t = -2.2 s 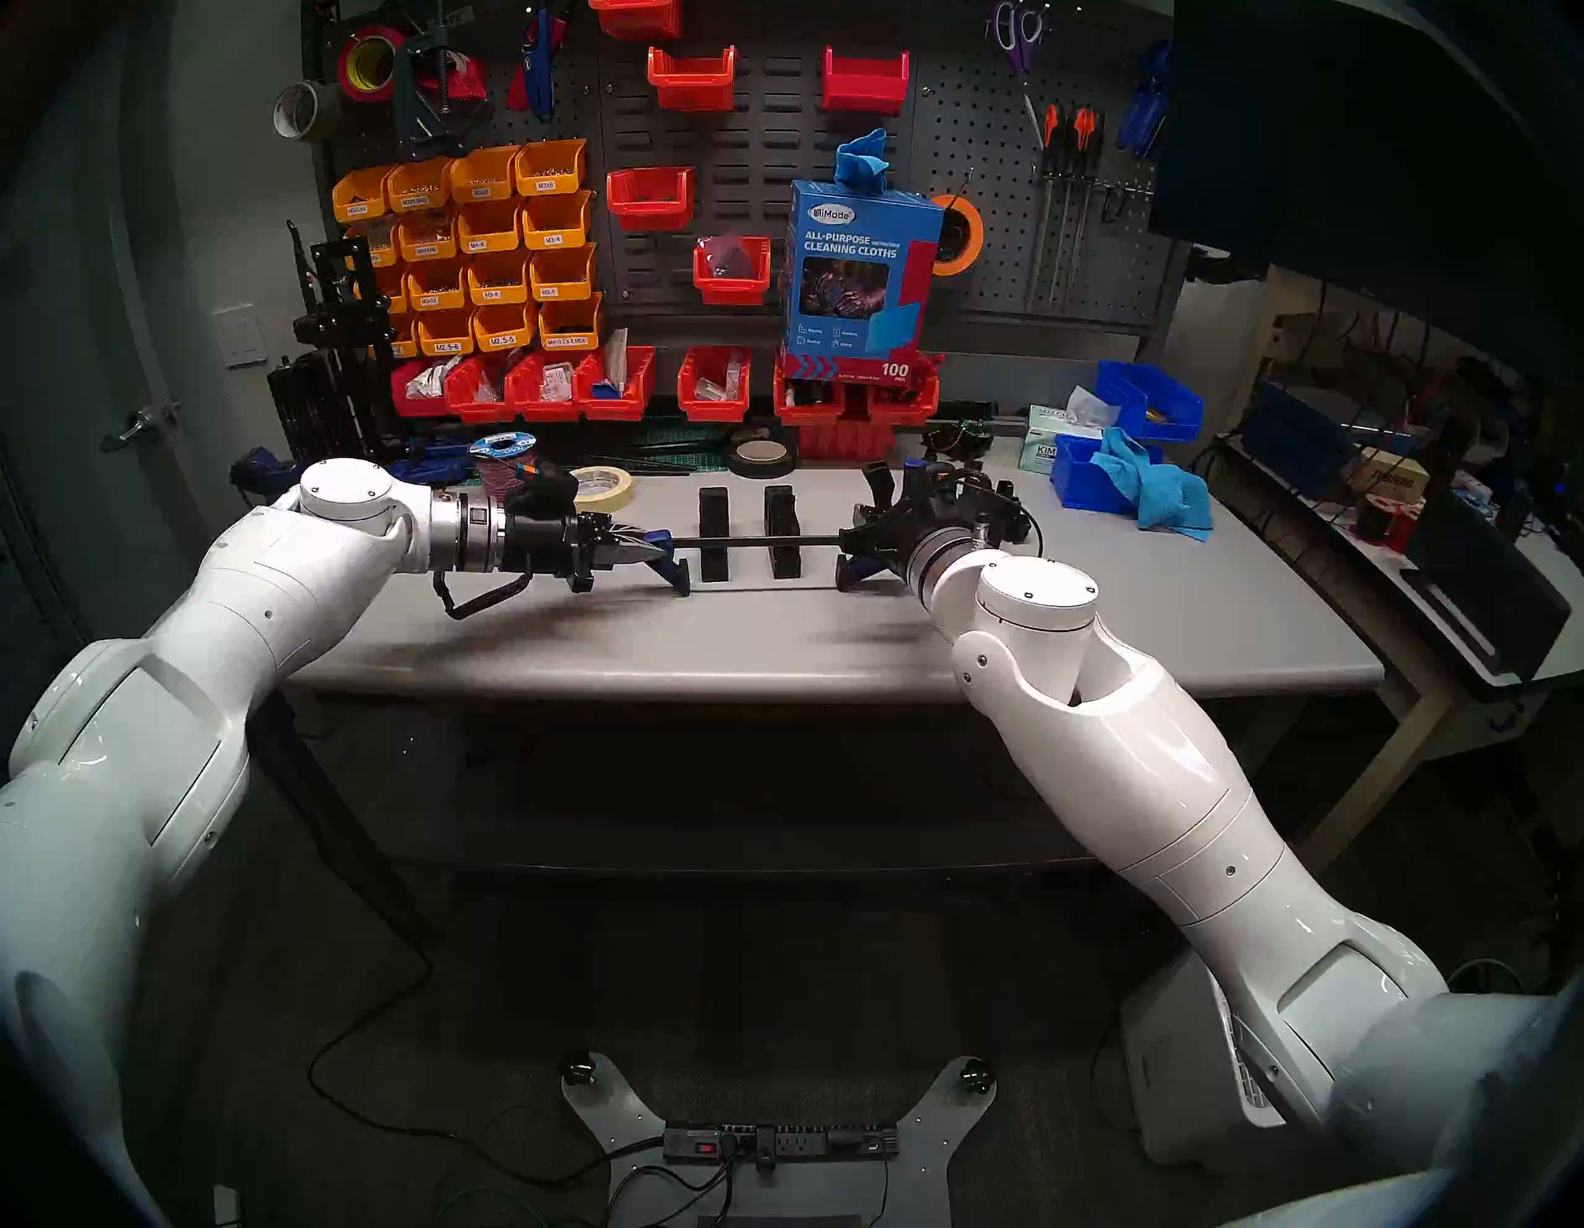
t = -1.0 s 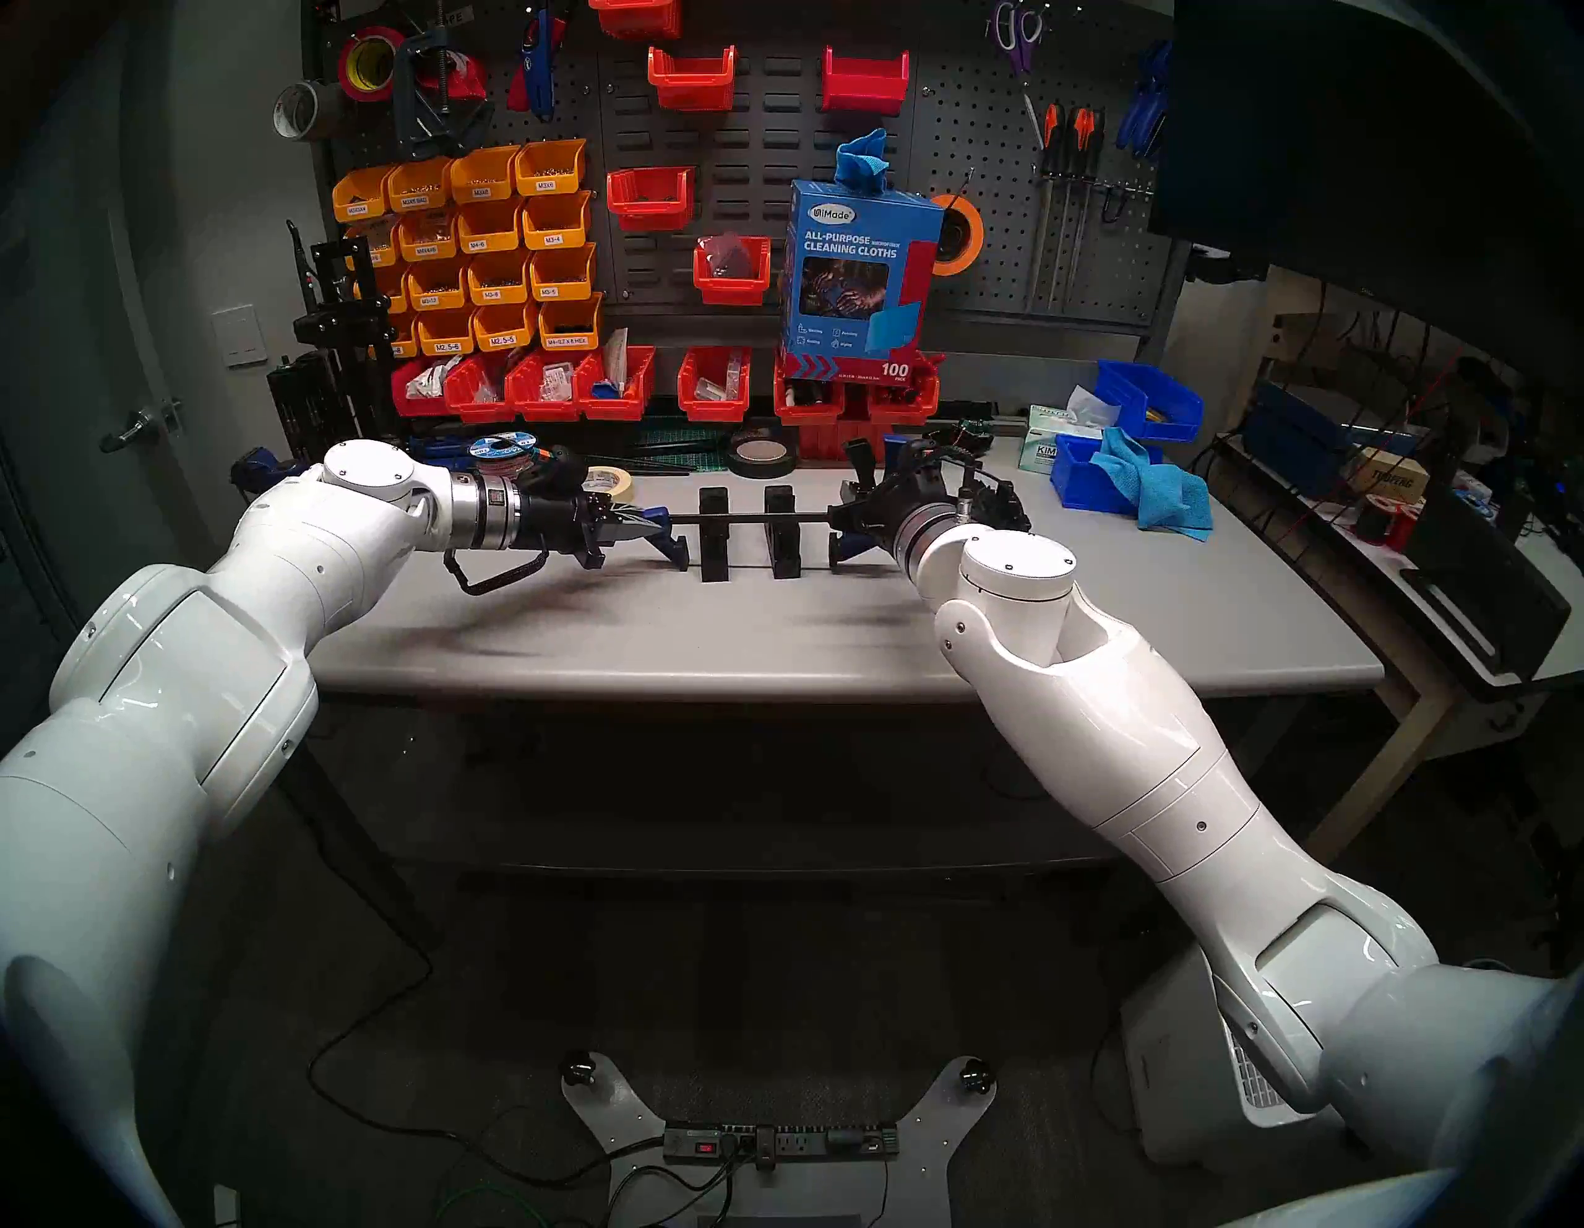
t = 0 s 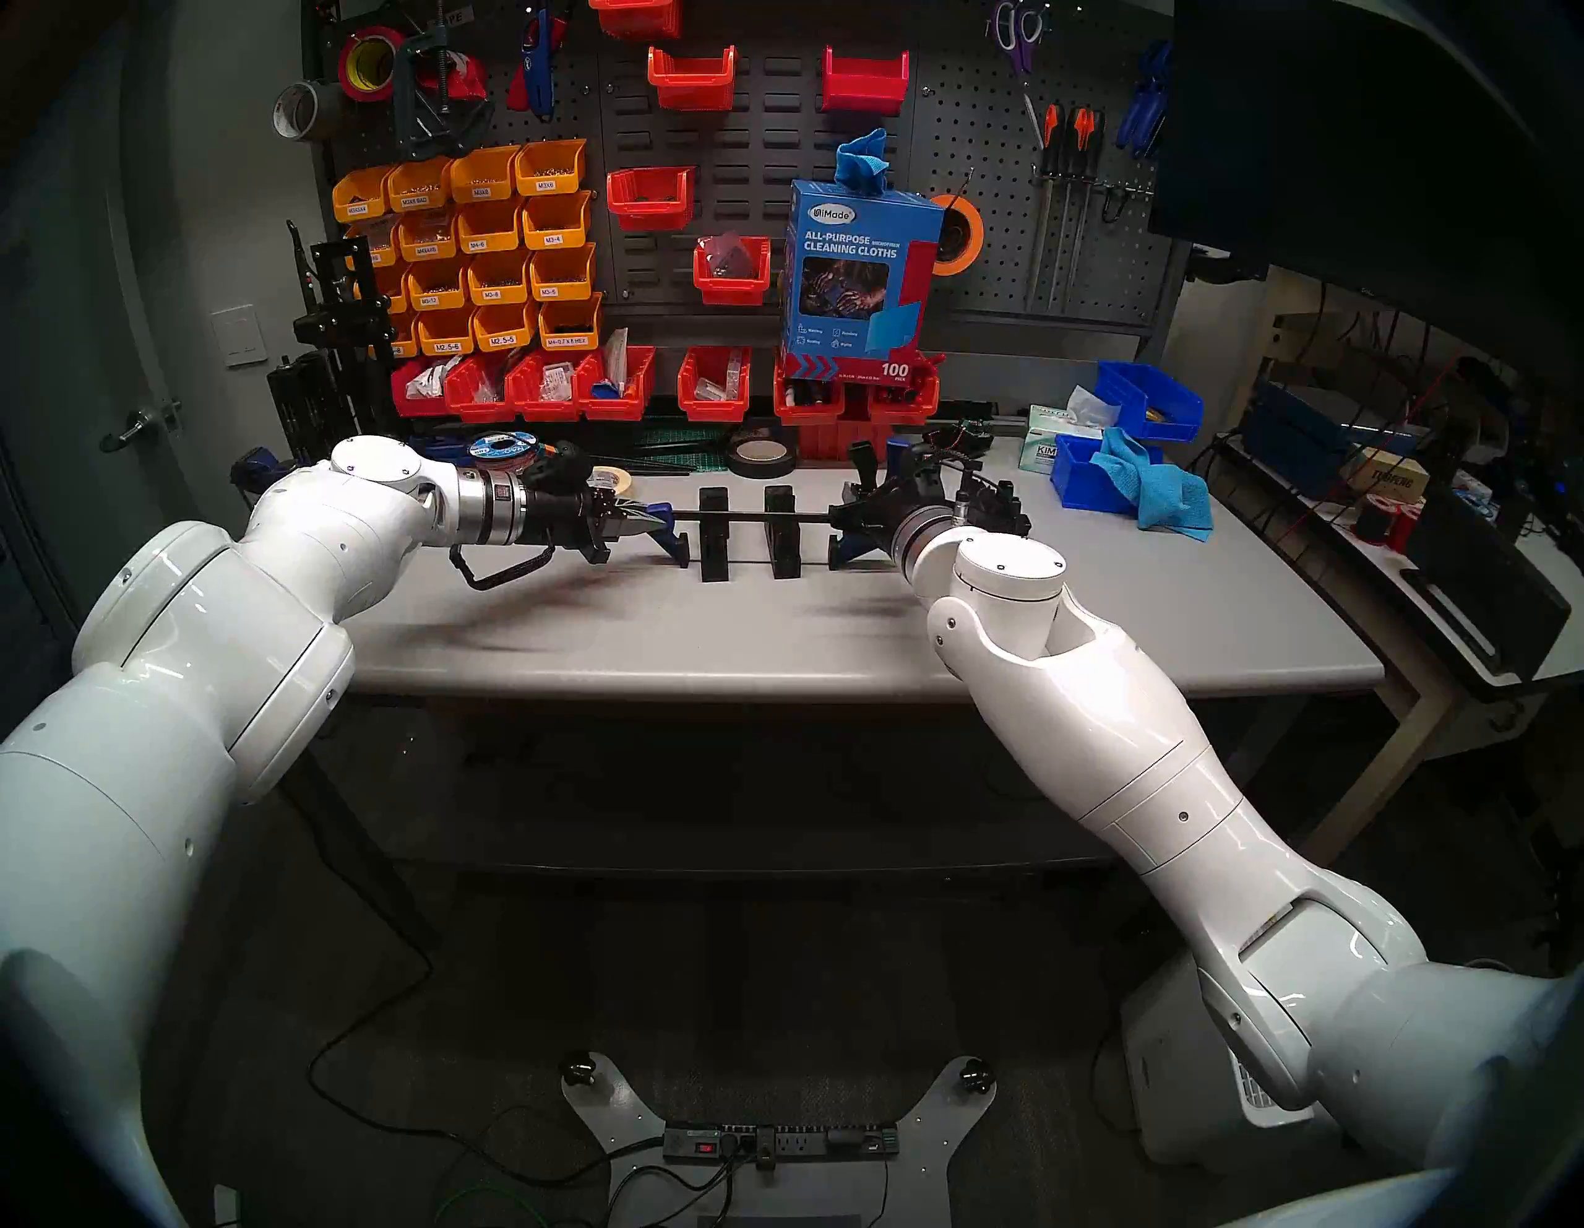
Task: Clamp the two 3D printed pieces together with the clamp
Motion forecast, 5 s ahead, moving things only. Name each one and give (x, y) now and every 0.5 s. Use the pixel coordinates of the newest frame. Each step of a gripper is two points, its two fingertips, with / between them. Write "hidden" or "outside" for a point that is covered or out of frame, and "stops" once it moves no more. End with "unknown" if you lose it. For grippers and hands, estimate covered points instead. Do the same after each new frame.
black 3D printed piece: (782, 532) (782, 532) (782, 532) (782, 532) (772, 530) (758, 530) stops
robot's right gripper: (895, 494)/(865, 494) (885, 493)/(856, 493) (874, 489)/(845, 489) (856, 488)/(826, 487) (842, 485)/(813, 484) (831, 484)/(802, 482) (824, 485)/(795, 483) stops

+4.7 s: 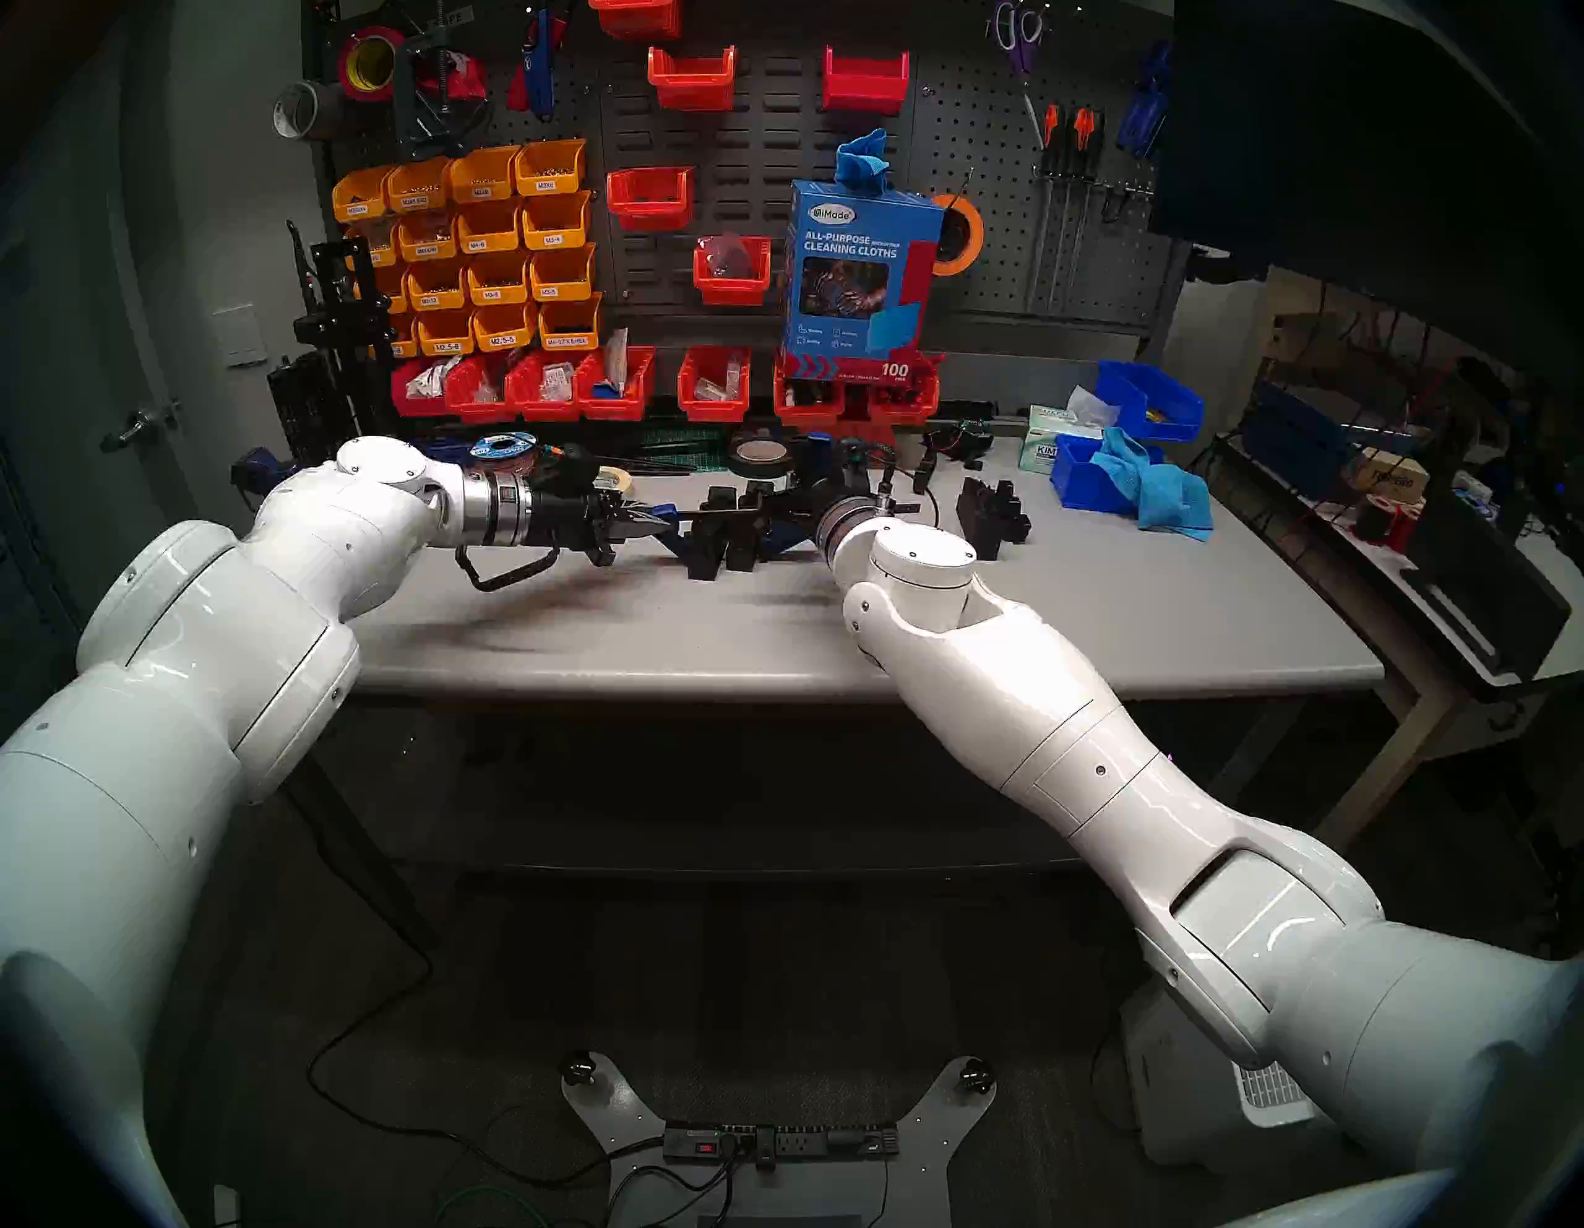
robot's right gripper: (818, 486)/(801, 485) (806, 489)/(785, 488) (822, 492)/(771, 489) (824, 496)/(757, 492) (836, 504)/(768, 503) (842, 517)/(773, 515) (838, 519)/(783, 518) stops

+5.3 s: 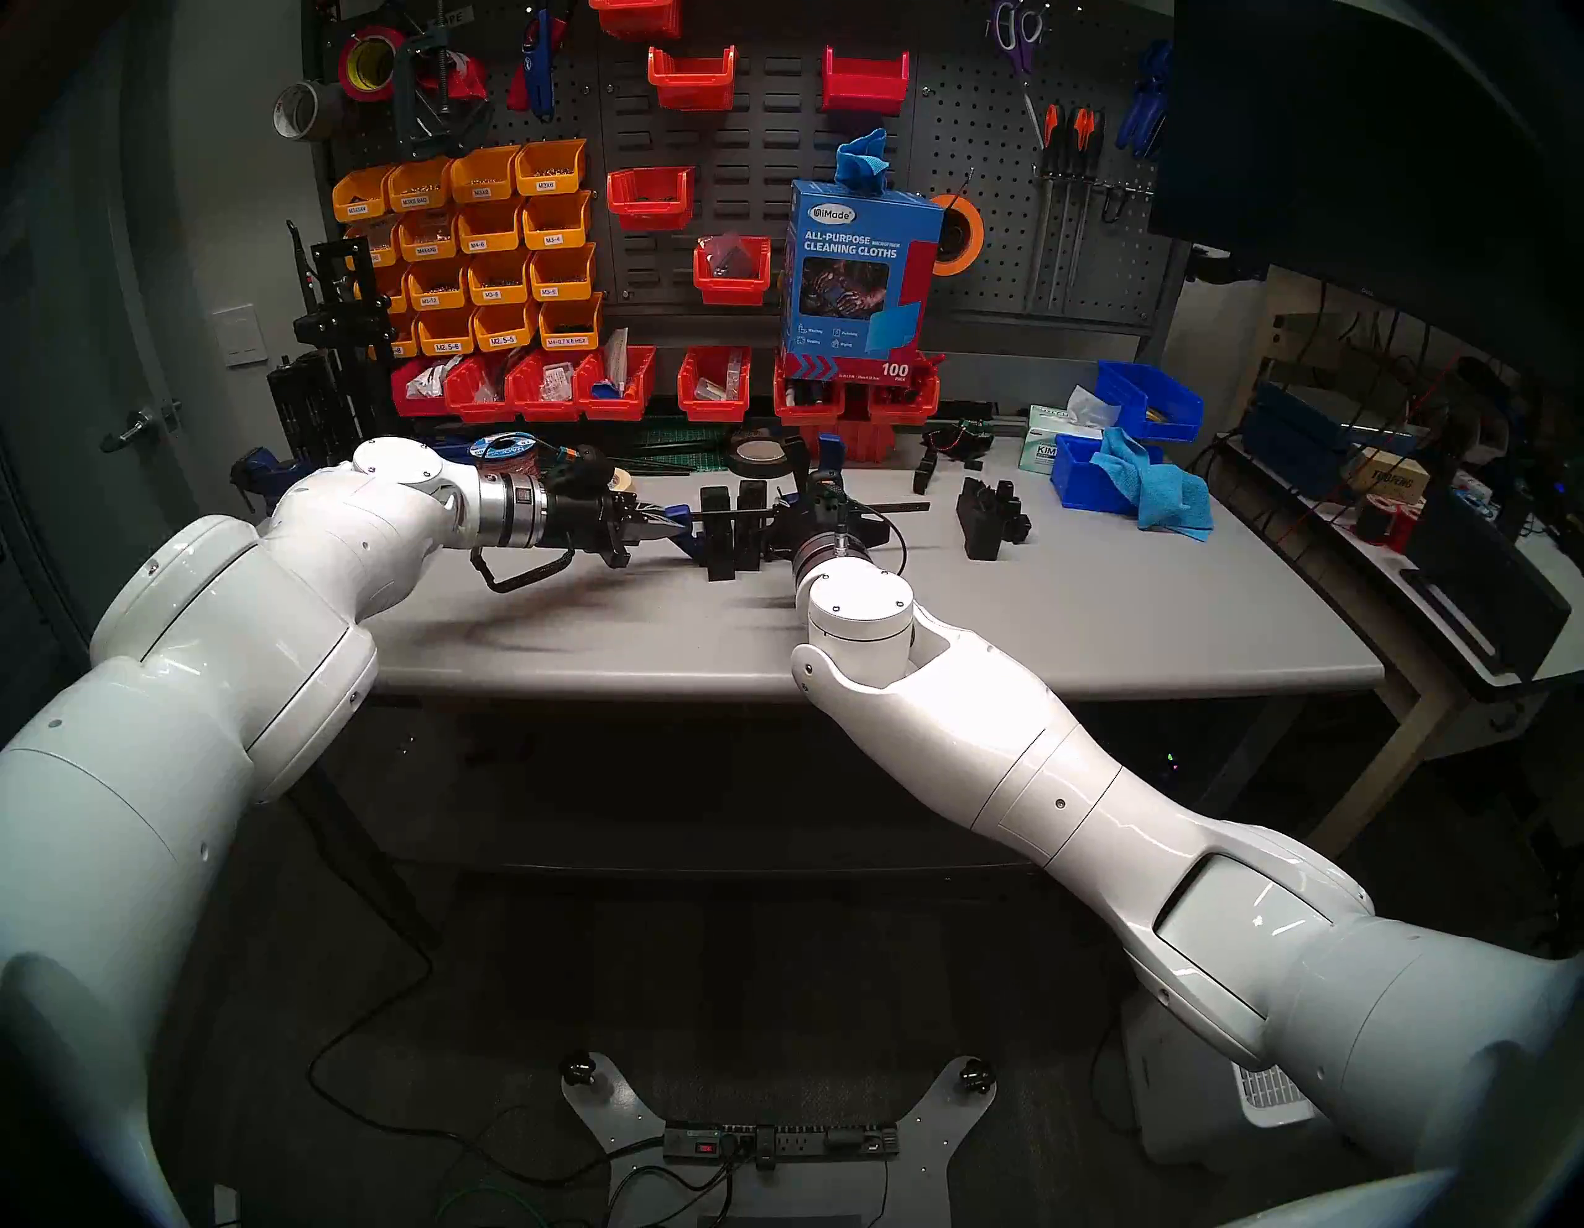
blue and black bar clamp: (787, 515) (785, 510) (783, 506) (782, 504) (780, 501) (776, 500) (773, 500) (766, 498) stops
robot's right gripper: (827, 511)/(792, 512) (824, 505)/(790, 506) (824, 503)/(789, 505) (822, 498)/(788, 500) (816, 495)/(782, 497) (804, 494)/(772, 496) (800, 494)/(769, 496) (790, 493)/(759, 495) (782, 493)/(752, 496) (779, 495)/(750, 497) (790, 501)/(723, 507)

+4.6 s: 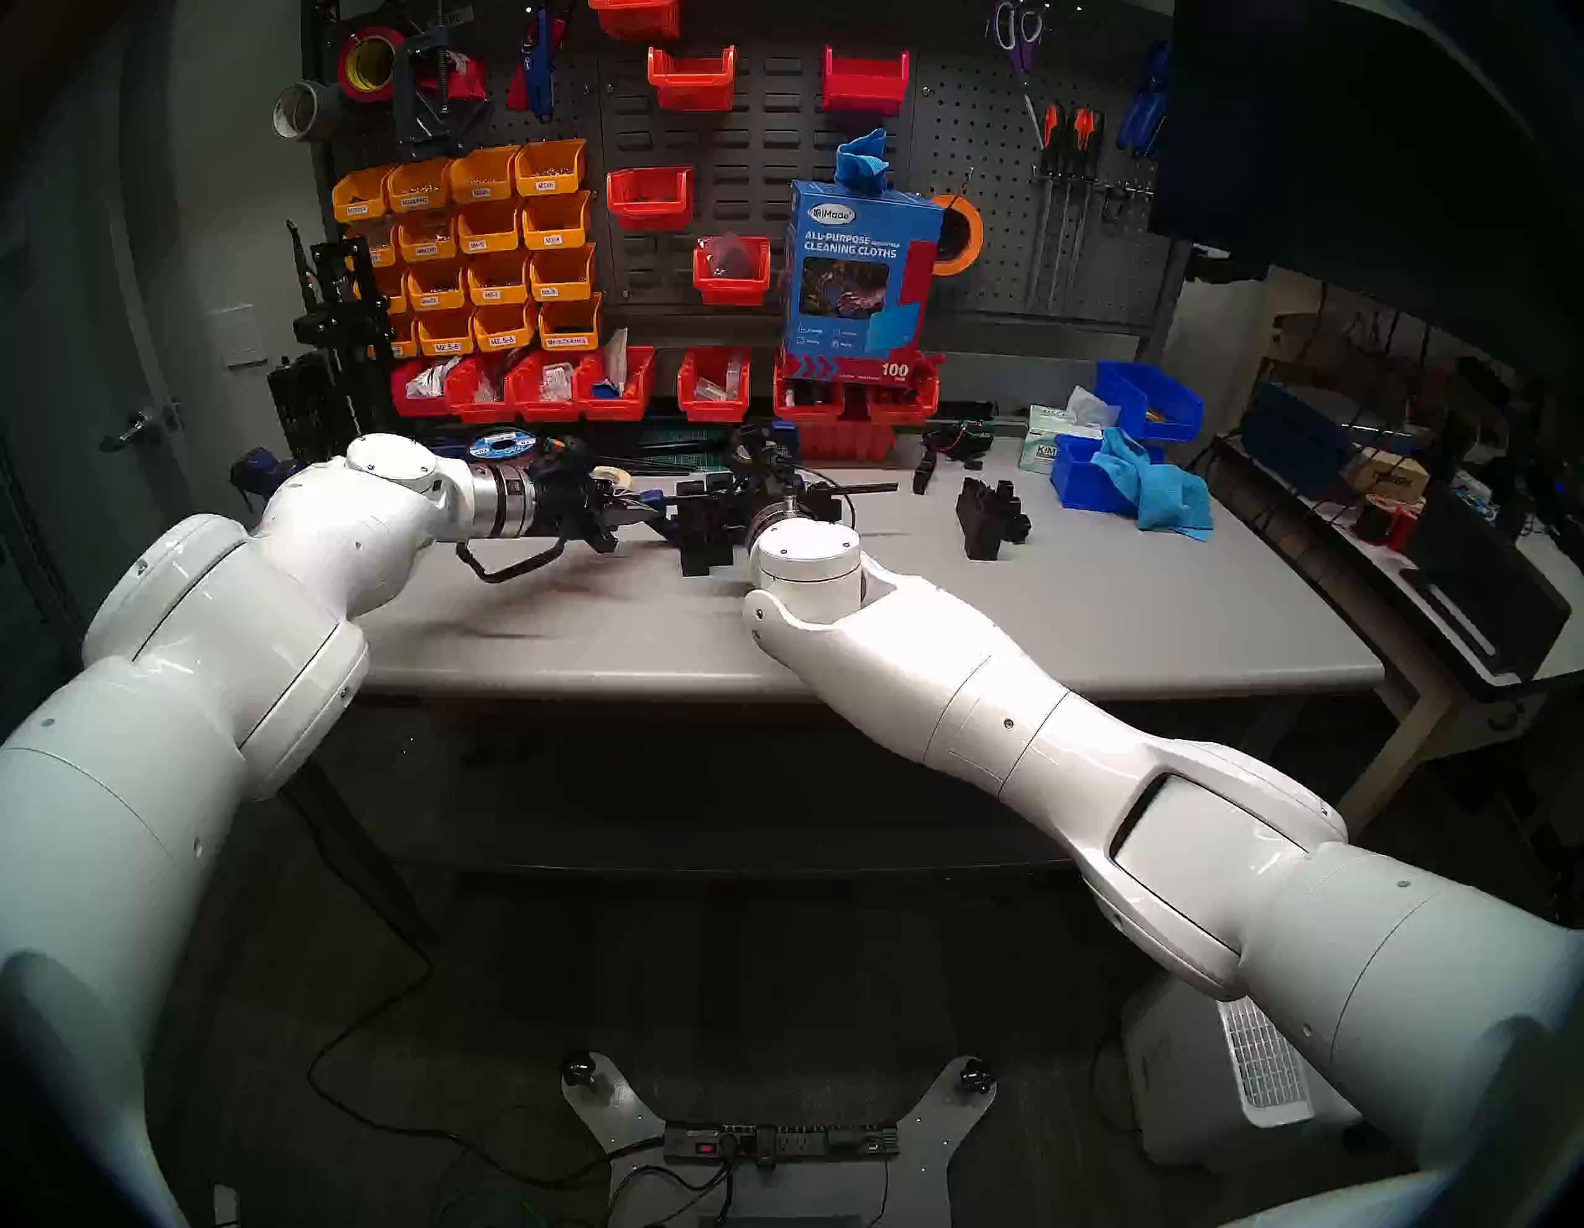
blue and black bar clamp: (760, 498) (760, 499) (762, 496) (767, 485) (771, 482) (775, 480) (783, 478) (789, 478) (792, 483) (797, 493) (797, 494)
black 3D printed piece: (693, 530) (693, 530) (697, 525) (706, 514) (710, 511) (715, 512) (724, 520) (733, 525) stops
black 3D printed piece: (720, 520) (720, 520) (724, 515) (732, 503) (735, 499) (740, 500) (748, 508) (757, 512) stops
robot's left gripper: (625, 500)/(627, 502) (625, 500)/(627, 502) (624, 504)/(625, 506) (637, 516)/(638, 518) (639, 518)/(641, 520) (641, 519)/(643, 521) (661, 521)/(662, 523) (666, 521)/(668, 524) (671, 521)/(672, 523) stops
robot's right gripper: (778, 498)/(740, 501) (791, 501)/(724, 507) (791, 487)/(723, 493) (791, 463)/(720, 467) (791, 467)/(720, 469) (795, 460)/(724, 461) (799, 416)/(724, 416) (807, 416)/(731, 416) (812, 401)/(736, 398) (840, 362)/(759, 357) (868, 343)/(784, 336)

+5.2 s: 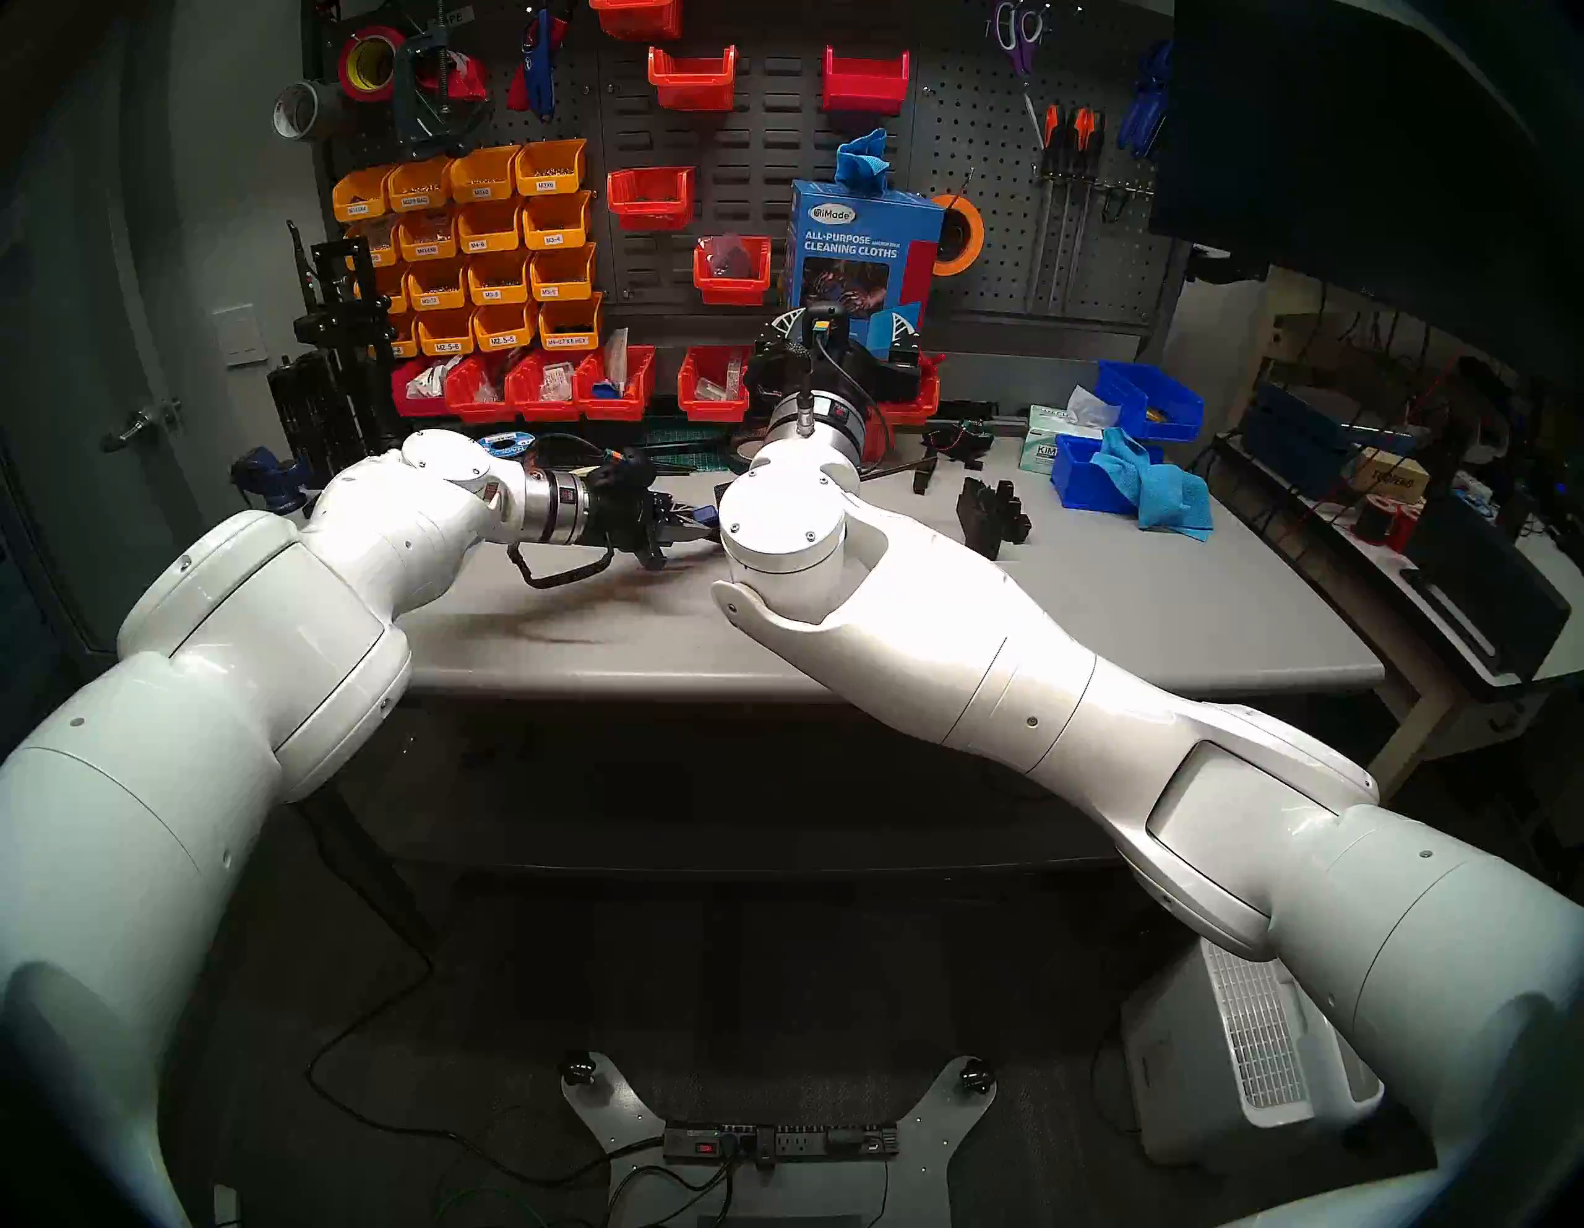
robot's left gripper: (682, 517)/(683, 519) (682, 518)/(683, 520) (682, 518)/(683, 520) (678, 518)/(679, 520) (668, 511)/(668, 513) (658, 499)/(659, 502) (665, 487)/(669, 503) (658, 471)/(676, 519) (614, 402)/(635, 450) (559, 353)/(585, 400) (529, 395)/(558, 435)
robot's right gripper: (890, 337)/(806, 330) (1055, 319)/(969, 304) (1164, 351)/(1076, 330) (1150, 431)/(1067, 412) (1135, 463)/(1054, 442) (1136, 461)/(1056, 440) (1144, 465)/(1064, 444) (1145, 469)/(1066, 449) (1140, 470)/(1060, 450) (1122, 465)/(1044, 447) (1118, 454)/(1040, 436)

